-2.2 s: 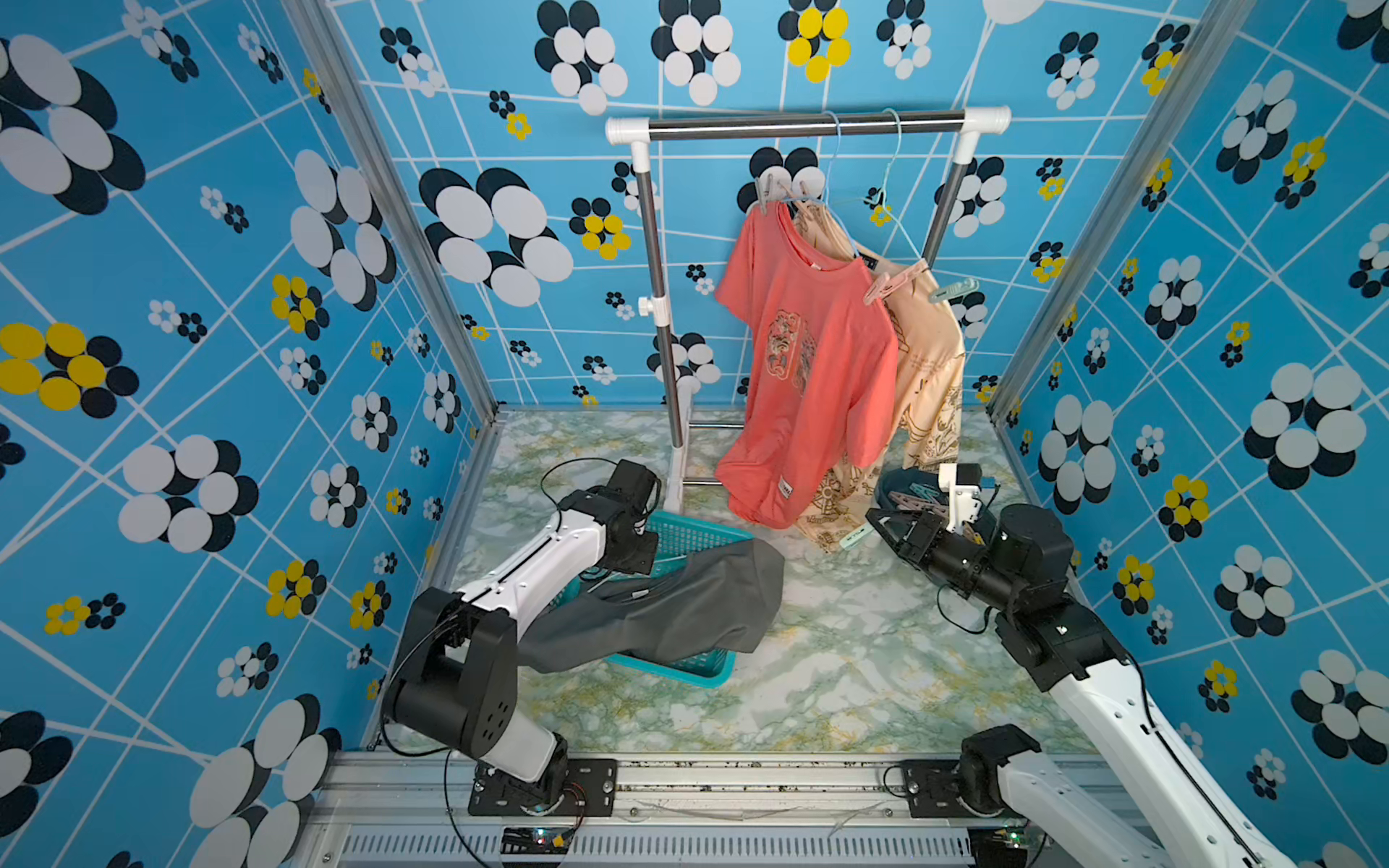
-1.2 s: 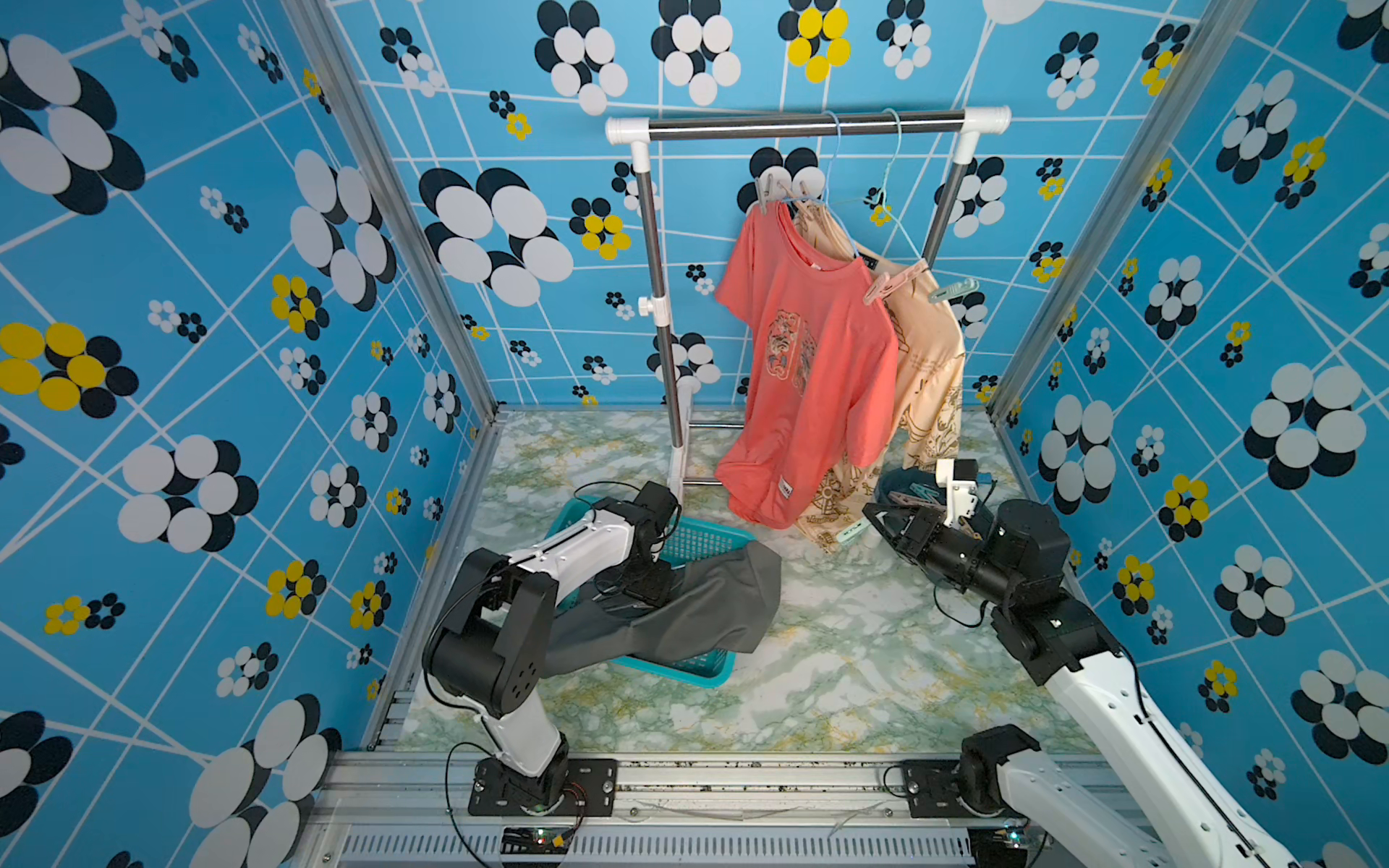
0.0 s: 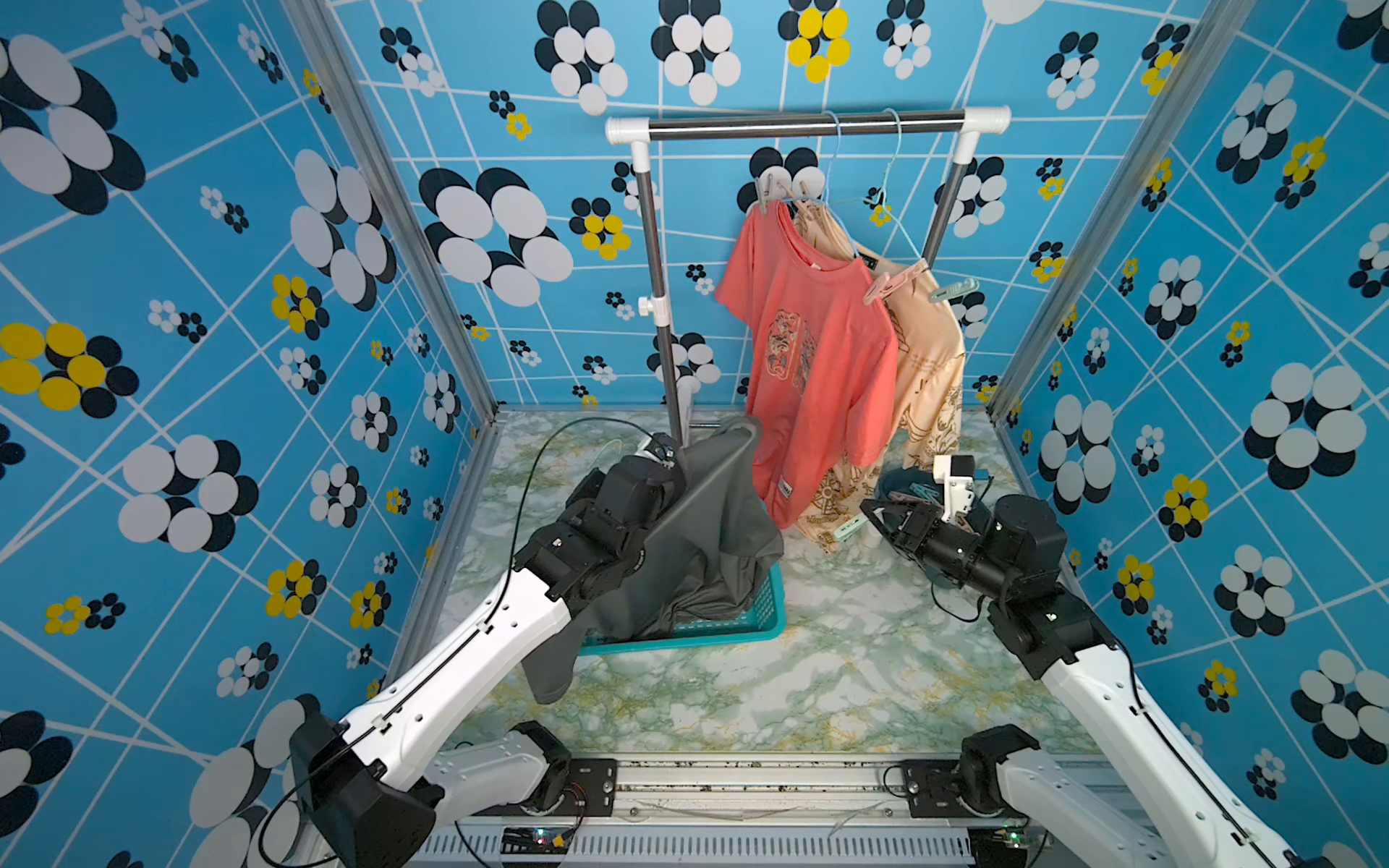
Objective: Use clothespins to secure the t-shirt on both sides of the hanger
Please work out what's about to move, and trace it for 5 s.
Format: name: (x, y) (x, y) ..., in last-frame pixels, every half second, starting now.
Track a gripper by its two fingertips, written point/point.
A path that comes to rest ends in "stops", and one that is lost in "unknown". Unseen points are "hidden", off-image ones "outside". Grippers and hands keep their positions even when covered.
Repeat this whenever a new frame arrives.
gray t-shirt: (669, 551) (705, 595) (696, 596) (692, 597) (692, 597) (681, 595) (677, 586) (682, 561) (694, 553) (694, 553) (662, 516)
light wire hanger: (638, 529) (694, 569) (688, 565) (686, 564) (686, 564) (683, 557) (677, 534) (668, 483) (681, 464) (684, 460) (612, 430)
mint green clothespin: (849, 525) (877, 512) (875, 517) (875, 519) (875, 519) (875, 519) (870, 512) (852, 481) (827, 484) (836, 467) (755, 386)
robot's left gripper: (610, 477)/(612, 479) (667, 521)/(677, 536) (646, 501)/(696, 532) (648, 526)/(691, 530) (667, 539)/(703, 537) (685, 522)/(692, 523) (697, 473)/(701, 475) (666, 422)/(670, 424) (686, 400)/(689, 402) (688, 391)/(691, 393) (597, 358)/(602, 359)
robot's right gripper: (863, 504)/(864, 506) (893, 491)/(895, 492) (893, 495)/(895, 497) (890, 498)/(892, 500) (891, 498)/(893, 500) (890, 499)/(892, 501) (885, 491)/(887, 493) (869, 441)/(870, 441) (833, 455)/(834, 453) (815, 478)/(816, 461) (862, 451)/(880, 434)

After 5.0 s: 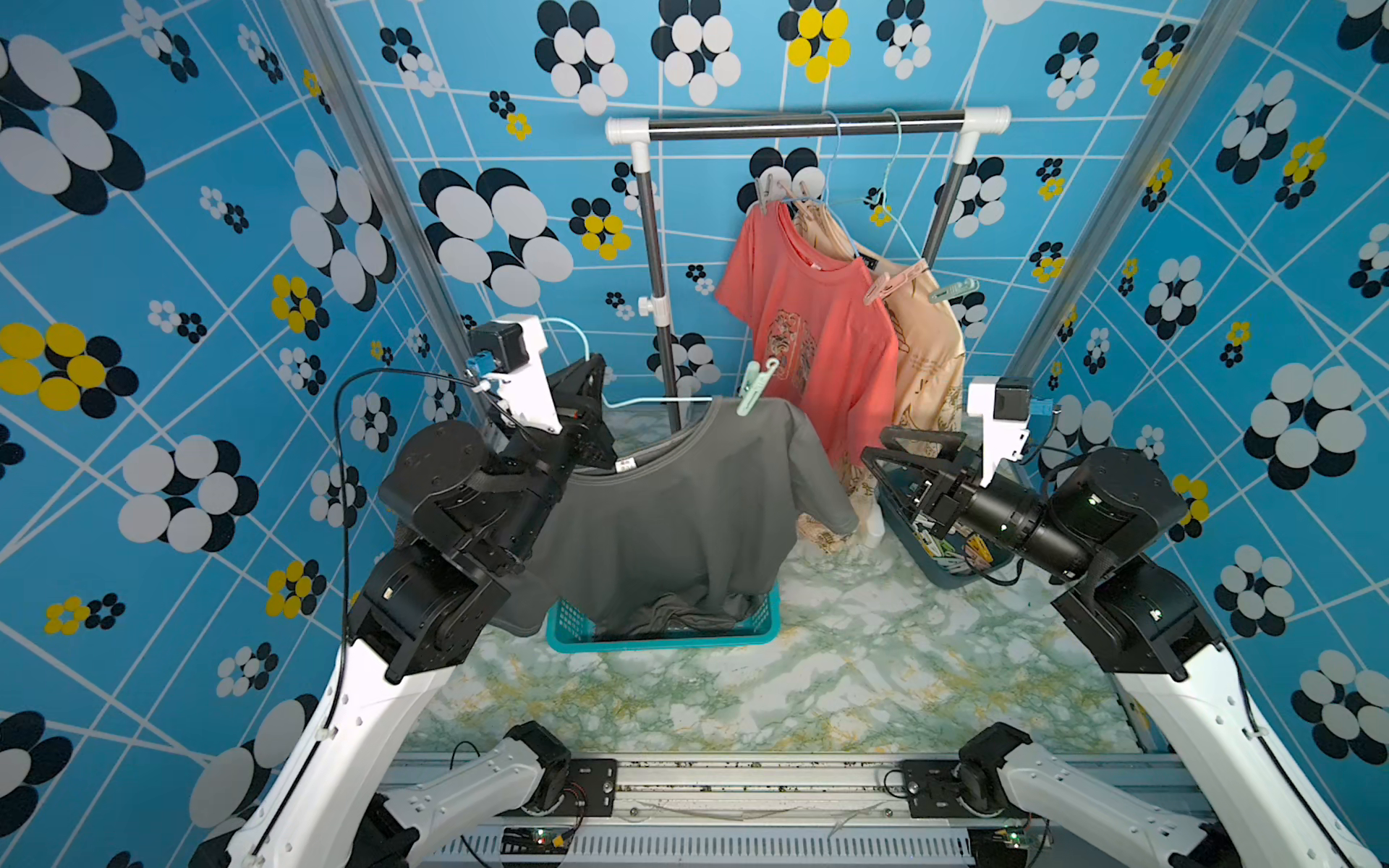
gray t-shirt: (662, 516) (640, 524) (617, 531) (595, 538) (597, 546) stops
light wire hanger: (612, 430) (589, 450) (566, 470) (543, 490) (544, 509) (545, 527) stops
mint green clothespin: (755, 386) (684, 373) (613, 360) (543, 347) (544, 373) (545, 399) stops
robot's left gripper: (597, 358)/(602, 359) (461, 290)/(467, 287) (428, 358)/(432, 354) (461, 407)/(466, 403) (483, 449)/(486, 446) (474, 458)/(478, 455) (477, 458)/(480, 455) stops
robot's right gripper: (862, 451)/(880, 434) (886, 444)/(916, 443) (928, 486)/(957, 495) (944, 528)/(964, 538) (943, 543)/(966, 556) (930, 534)/(947, 544) (937, 530)/(938, 531) (944, 524)/(961, 534) (948, 512)/(968, 521) (944, 506)/(956, 514) (938, 504)/(950, 513)

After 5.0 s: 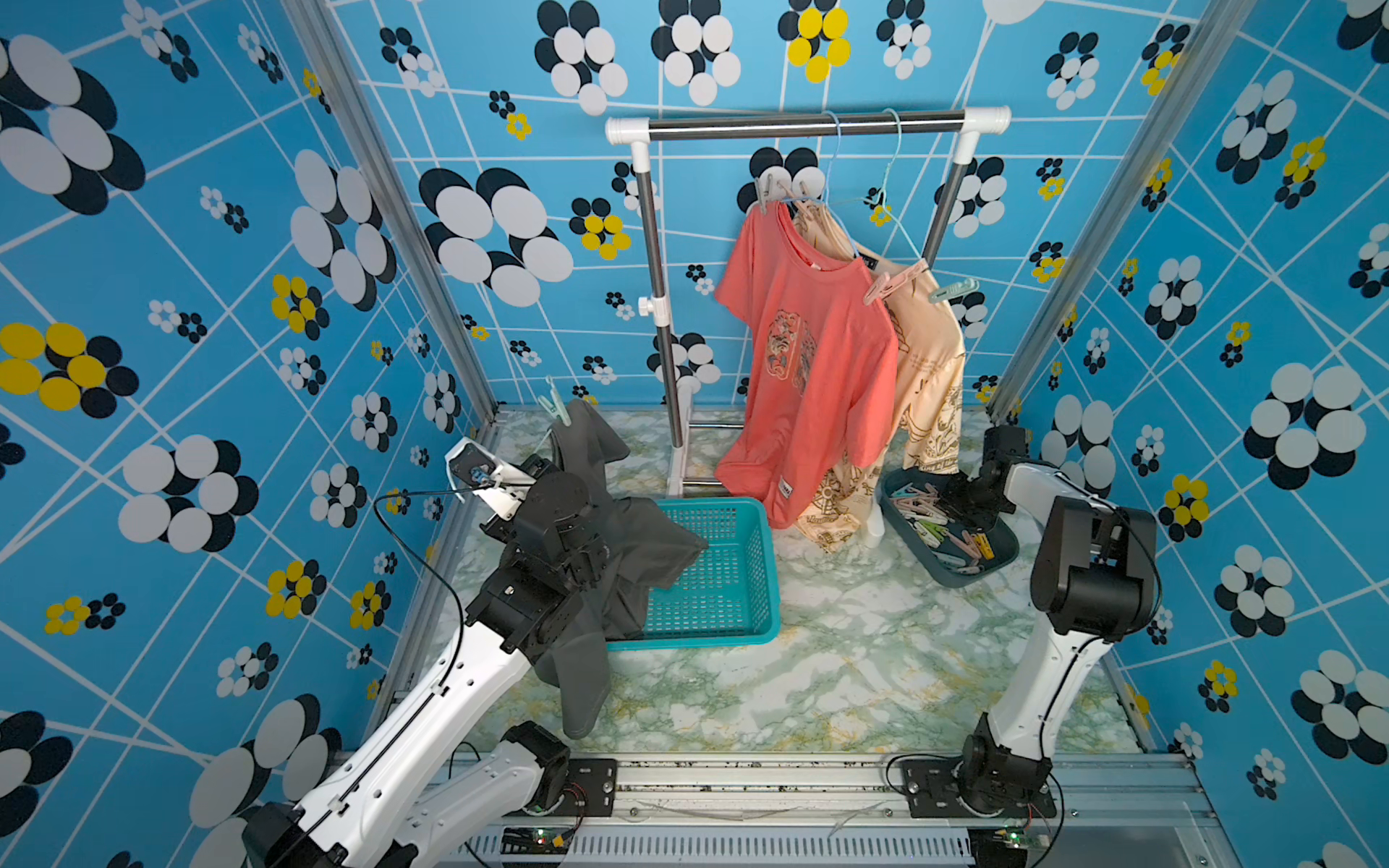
peach clothespin: (931, 501) (931, 501) (929, 497) (930, 495) (889, 556) (836, 629) (820, 648) (818, 648) (823, 651) stops
robot's right gripper: (938, 504)/(950, 513) (936, 492)/(947, 503) (926, 490)/(929, 493) (936, 489)/(936, 489) (879, 533)/(880, 533) (829, 633)/(829, 633) (833, 634)/(856, 632) (819, 638)/(845, 641) (802, 636)/(819, 636) (808, 639)/(833, 638) (815, 662)/(841, 659)

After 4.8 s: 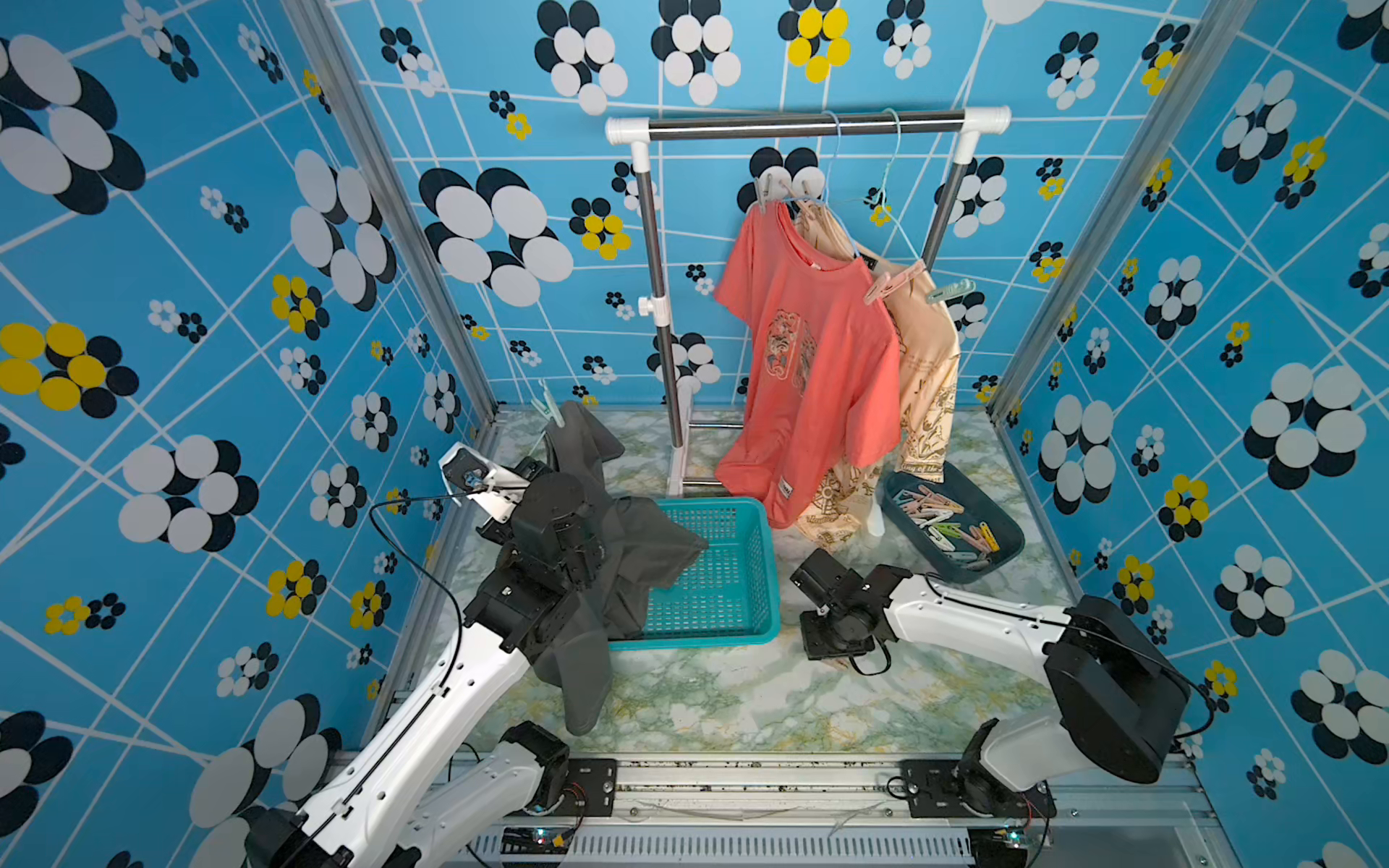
gray t-shirt: (601, 556) (601, 556) (601, 556) (603, 556) (613, 553) (630, 547) (639, 543) (641, 538) stops
light wire hanger: (549, 529) (549, 529) (549, 529) (553, 528) (568, 519) (593, 503) (610, 494) (614, 485) (619, 476) stops
mint green clothespin: (549, 406) (549, 406) (549, 406) (556, 407) (578, 394) (605, 370) (613, 361) (616, 354) (619, 346) stops
peach clothespin: (829, 655) (830, 661) (831, 666) (829, 664) (827, 643) (808, 593) (760, 566) (714, 576) (668, 586) (645, 588) hidden
robot's left gripper: (483, 464)/(486, 461) (484, 464)/(487, 461) (484, 464)/(487, 461) (484, 465)/(488, 462) (498, 452)/(501, 448) (552, 423)/(555, 419) (549, 410)/(552, 407) (560, 397)/(563, 393) stops
robot's right gripper: (806, 648)/(831, 645) (820, 674)/(851, 668) (824, 691)/(853, 683) (825, 665)/(841, 664) (822, 645)/(832, 645) (804, 571)/(813, 568) (758, 565)/(767, 559) (684, 580)/(692, 571) (640, 575)/(648, 566) (633, 550)/(642, 542) (624, 537)/(633, 530)

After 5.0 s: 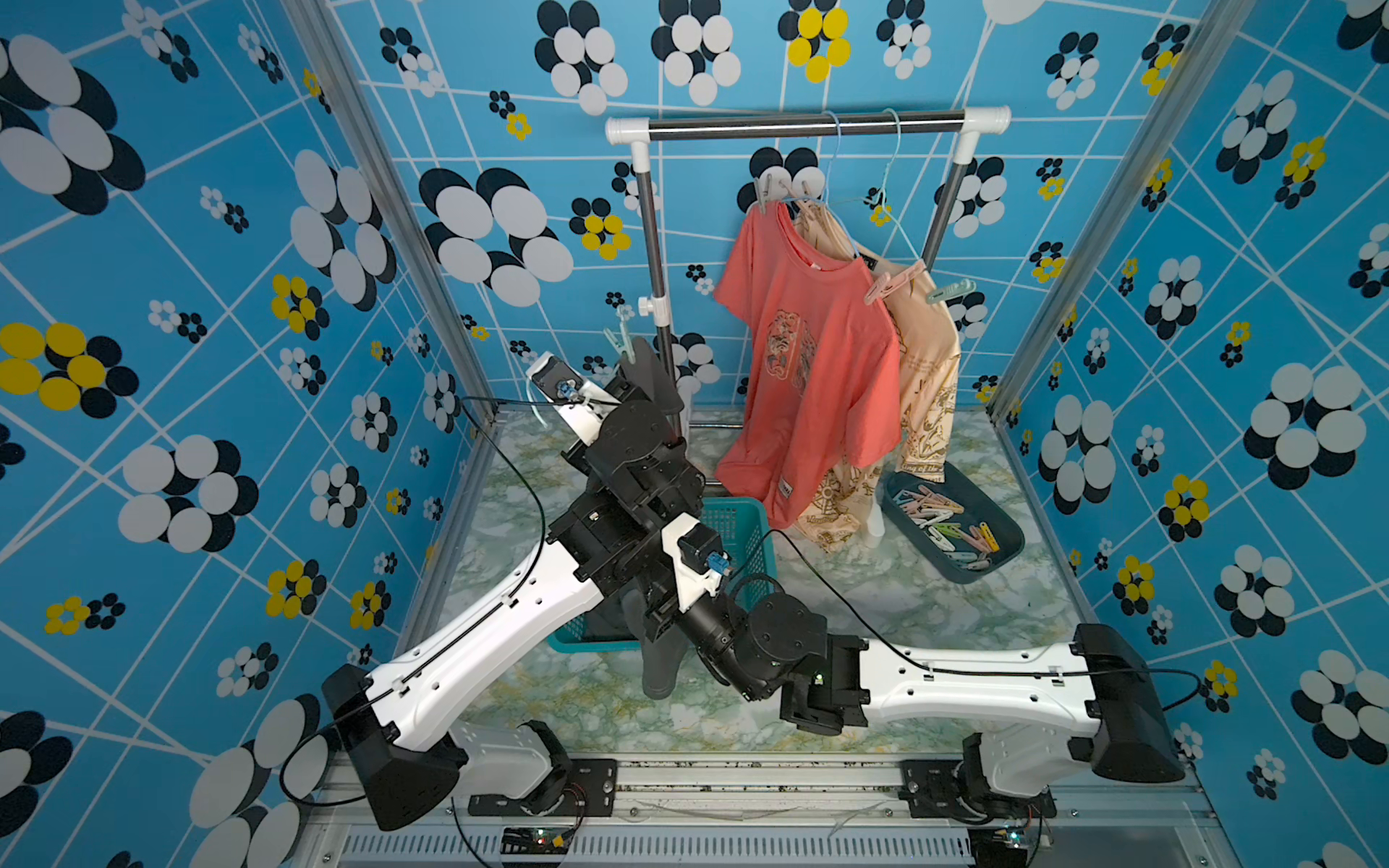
light wire hanger: (621, 471) (616, 469) (619, 468) (620, 466) (617, 462) (612, 457) (606, 453) (598, 451) (589, 451) (587, 453) (596, 467)
mint green clothespin: (625, 341) (614, 341) (617, 343) (617, 344) (610, 339) (602, 332) (593, 326) (579, 323) (567, 323) (572, 325) (610, 345)
robot's left gripper: (564, 388)/(567, 385) (559, 387)/(563, 384) (560, 387)/(564, 383) (565, 386)/(568, 383) (564, 384)/(567, 381) (553, 380)/(556, 376) (552, 380)/(556, 376) (546, 380)/(550, 376) (536, 378)/(539, 375) (532, 377)/(535, 374) (570, 387)/(573, 384)
robot's right gripper: (624, 537)/(633, 530) (623, 510)/(634, 504) (620, 513)/(631, 507) (622, 518)/(632, 513) (629, 526)/(639, 521) (621, 520)/(631, 516) (621, 519)/(631, 516) (623, 525)/(633, 520) (618, 524)/(629, 519) (603, 534)/(639, 515) (604, 673)/(626, 633)

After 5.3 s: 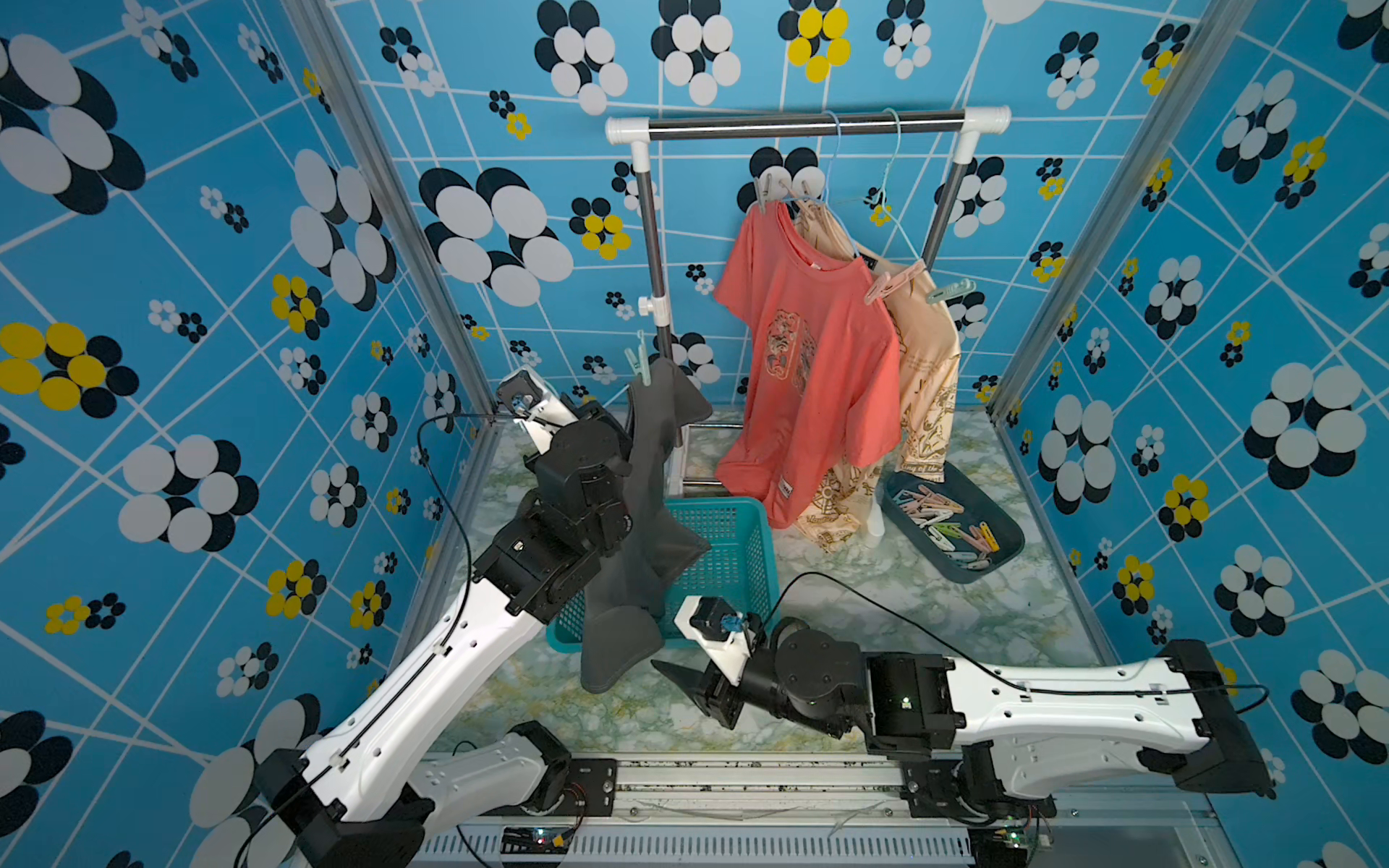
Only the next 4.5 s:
gray t-shirt: (632, 527) (623, 560) (610, 573) (629, 580) (647, 587) (665, 591) (681, 584) (699, 578) (723, 575) (723, 571)
light wire hanger: (601, 477) (610, 499) (616, 508) (626, 513) (635, 519) (648, 520) (677, 507) (702, 497) (721, 493) (721, 486)
mint green clothespin: (638, 360) (692, 414) (736, 469) (754, 500) (771, 531) (788, 554) (800, 548) (815, 545) (833, 545) (836, 540)
robot's left gripper: (562, 398)/(565, 396) (596, 421)/(600, 420) (629, 444)/(632, 445) (654, 473)/(657, 475) (668, 477)/(671, 480) (638, 442)/(674, 475) (594, 426)/(654, 463) (526, 423)/(601, 434) (542, 435)/(612, 441) (603, 441)/(645, 435)
robot's right gripper: (655, 661)/(675, 623) (707, 608)/(728, 582) (762, 576)/(779, 557) (790, 560)/(807, 538) (765, 579)/(769, 572) (766, 583)/(767, 583) (777, 574)/(777, 573) (801, 570)/(801, 569) (812, 571)/(812, 570) (814, 567)/(814, 566)

